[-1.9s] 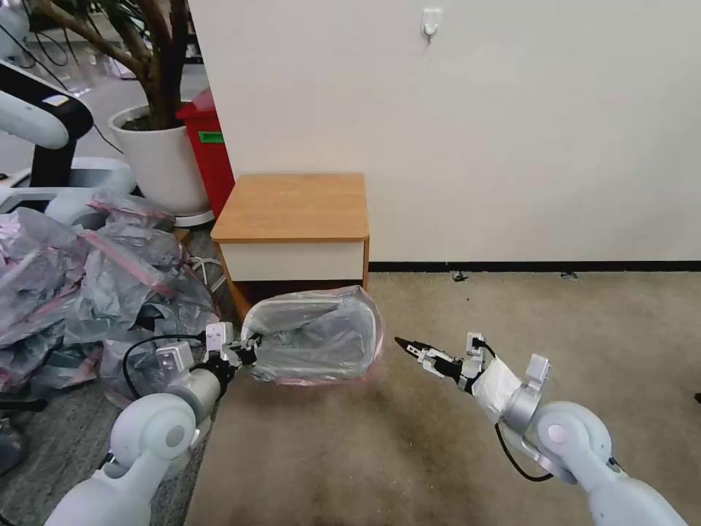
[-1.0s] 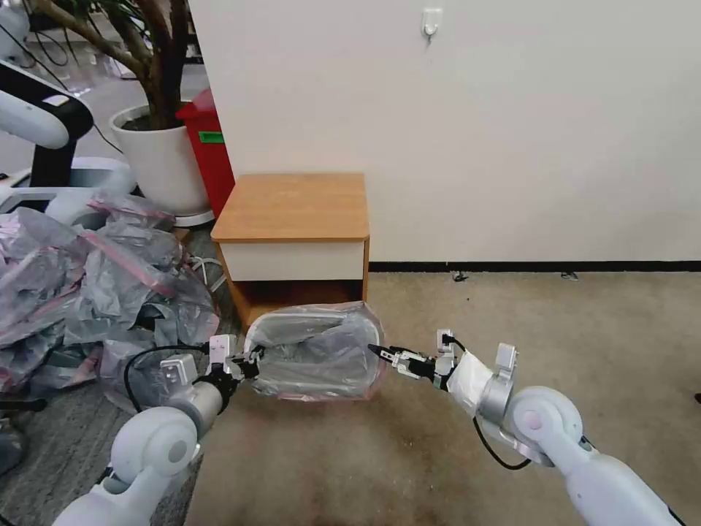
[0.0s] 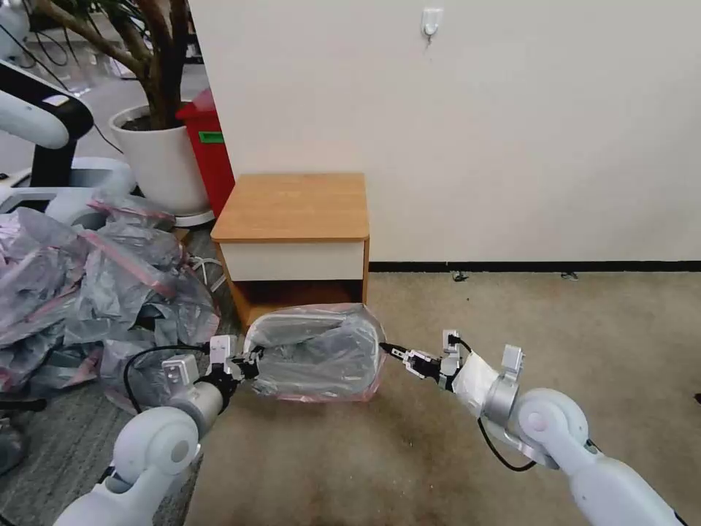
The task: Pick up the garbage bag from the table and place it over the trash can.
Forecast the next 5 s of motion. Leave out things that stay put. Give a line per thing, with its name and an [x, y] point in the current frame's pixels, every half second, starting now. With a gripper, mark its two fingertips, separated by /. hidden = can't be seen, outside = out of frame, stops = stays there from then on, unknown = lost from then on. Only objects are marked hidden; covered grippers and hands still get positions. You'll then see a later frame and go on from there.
gray plastic garbage bag: [315, 353] [318, 353] [319, 355] [315, 353] [318, 348] [323, 346] [336, 351] [346, 365] [349, 372] [343, 365] [333, 348]
white trash can: [313, 355] [315, 354] [318, 357] [315, 354] [318, 350] [323, 346] [336, 351] [346, 364] [349, 371] [343, 367] [333, 354]
robot's left gripper: [262, 345]/[264, 345] [265, 345]/[266, 345] [268, 350]/[269, 349] [266, 343]/[267, 343] [270, 337]/[271, 337] [276, 339]/[278, 338] [289, 349]/[291, 347] [296, 356]/[299, 354] [298, 361]/[301, 359] [291, 360]/[293, 359] [279, 356]/[280, 355]
robot's right gripper: [385, 345]/[383, 345] [387, 350]/[385, 350] [385, 356]/[383, 356] [377, 364]/[376, 364] [377, 362]/[376, 362] [380, 357]/[379, 358] [392, 359]/[390, 359] [394, 363]/[392, 363] [396, 363]/[394, 363] [409, 361]/[404, 362] [428, 354]/[404, 358]

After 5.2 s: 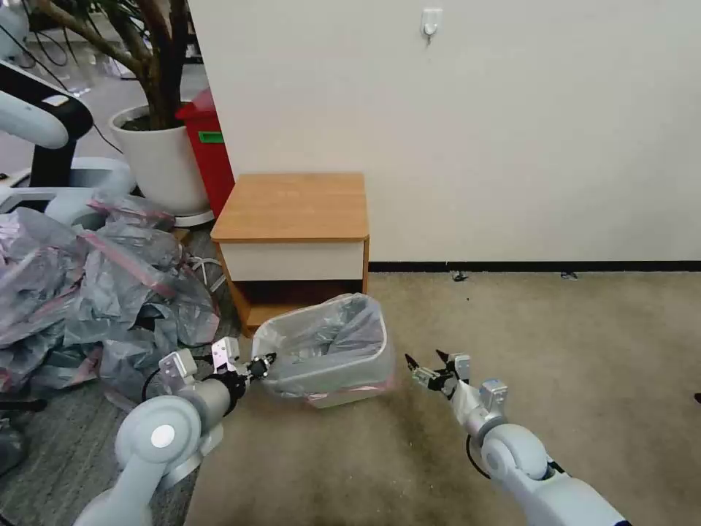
gray plastic garbage bag: [326, 348] [309, 348] [307, 348] [320, 348] [335, 352] [350, 361] [359, 363] [361, 365] [363, 368] [368, 372] [374, 376]
white trash can: [326, 354] [308, 350] [306, 348] [319, 350] [335, 355] [350, 363] [359, 366] [361, 368] [363, 370] [368, 374] [374, 378]
robot's left gripper: [273, 357]/[274, 356] [259, 351]/[260, 350] [255, 344]/[256, 344] [269, 325]/[271, 325] [283, 334]/[285, 334] [298, 341]/[300, 341] [304, 340]/[306, 341] [308, 344]/[310, 344] [313, 343]/[314, 344] [320, 348]/[321, 348] [325, 351]/[326, 351]
robot's right gripper: [440, 351]/[408, 355] [468, 305]/[430, 310] [417, 297]/[379, 313] [360, 339]/[344, 345] [343, 358]/[343, 358] [351, 358]/[351, 358] [356, 359]/[356, 359] [351, 365]/[351, 365] [357, 366]/[357, 366] [359, 364]/[359, 364] [363, 362]/[362, 362]

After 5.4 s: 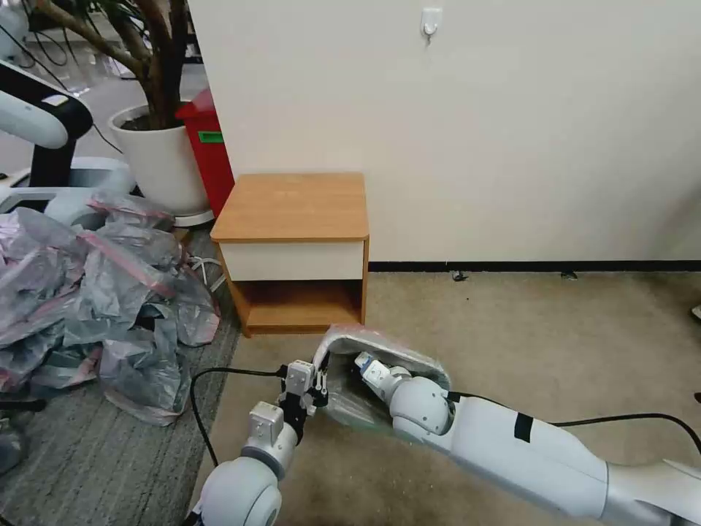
gray plastic garbage bag: [379, 379] [378, 378] [377, 376] [363, 361] [364, 362] [369, 371] [363, 383] [354, 387] [360, 376] stops
white trash can: [379, 381] [378, 380] [377, 378] [363, 362] [364, 362] [368, 372] [362, 384] [354, 389] [359, 385] stops
robot's left gripper: [327, 354]/[329, 354] [327, 355]/[328, 355] [324, 351]/[326, 352] [311, 341]/[312, 341] [315, 347]/[316, 347] [317, 369]/[318, 368] [310, 382]/[311, 381] [299, 392]/[305, 390] [290, 388]/[317, 379] [294, 367]/[333, 356] [247, 323]/[291, 323]
robot's right gripper: [369, 361]/[369, 361] [368, 363]/[367, 363] [358, 365]/[358, 365] [358, 359]/[358, 359] [372, 330]/[372, 331] [448, 226]/[439, 229] [495, 248]/[452, 257] [510, 263]/[447, 275] [515, 264]/[451, 275] [515, 265]/[453, 276] [524, 262]/[462, 272]

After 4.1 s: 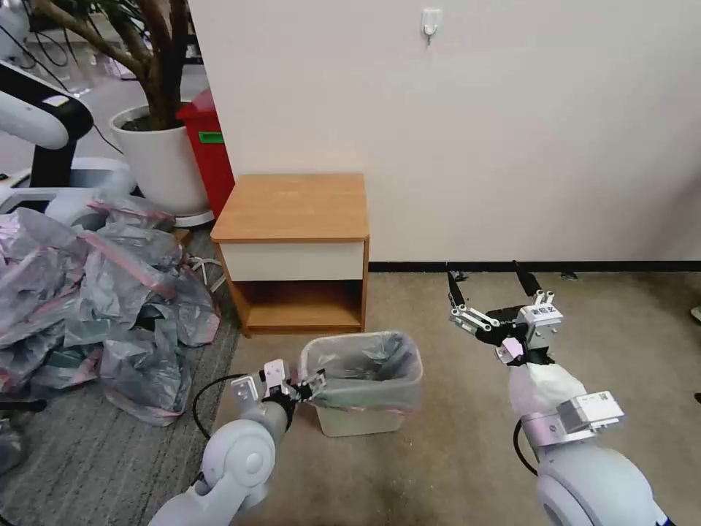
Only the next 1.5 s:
robot's left gripper: [290, 385]/[321, 374] [290, 360]/[330, 350] [237, 319]/[284, 321] [194, 339]/[248, 342]
robot's right gripper: [515, 264]/[451, 275] [517, 264]/[454, 274] [527, 262]/[463, 275] [528, 299]/[463, 310]

